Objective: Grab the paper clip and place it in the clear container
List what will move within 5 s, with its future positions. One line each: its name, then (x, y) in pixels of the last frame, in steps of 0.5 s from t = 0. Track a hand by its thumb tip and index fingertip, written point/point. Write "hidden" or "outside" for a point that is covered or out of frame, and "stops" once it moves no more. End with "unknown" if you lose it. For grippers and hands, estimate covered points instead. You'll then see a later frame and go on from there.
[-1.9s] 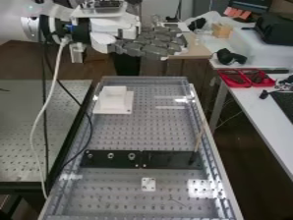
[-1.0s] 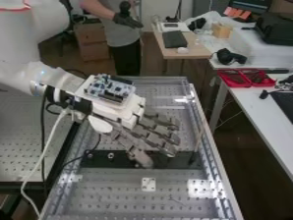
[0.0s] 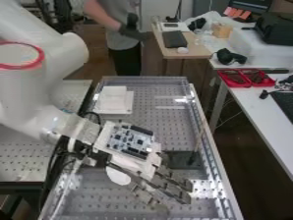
five-fingered robot hand: (154, 162)/(165, 165) (158, 163)/(167, 166) (159, 163)/(167, 166) (159, 163)/(167, 166) (158, 164)/(166, 167) (158, 164)/(165, 168) (158, 165)/(165, 168) (157, 165)/(164, 169) stops

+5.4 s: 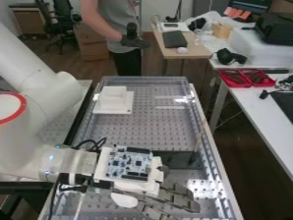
five-fingered robot hand: (157, 166)/(163, 170) (157, 132)/(164, 132) (157, 80)/(163, 79) (159, 54)/(164, 53) (163, 47)/(169, 46) (168, 62)/(174, 61) (173, 77)/(179, 76) (177, 92)/(183, 91) (175, 95)/(184, 93) (172, 76)/(188, 72) (164, 42)/(186, 39)

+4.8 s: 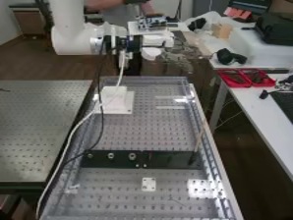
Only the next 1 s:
five-fingered robot hand: (168, 48)/(188, 43) (158, 33)/(182, 32) (153, 27)/(178, 26)

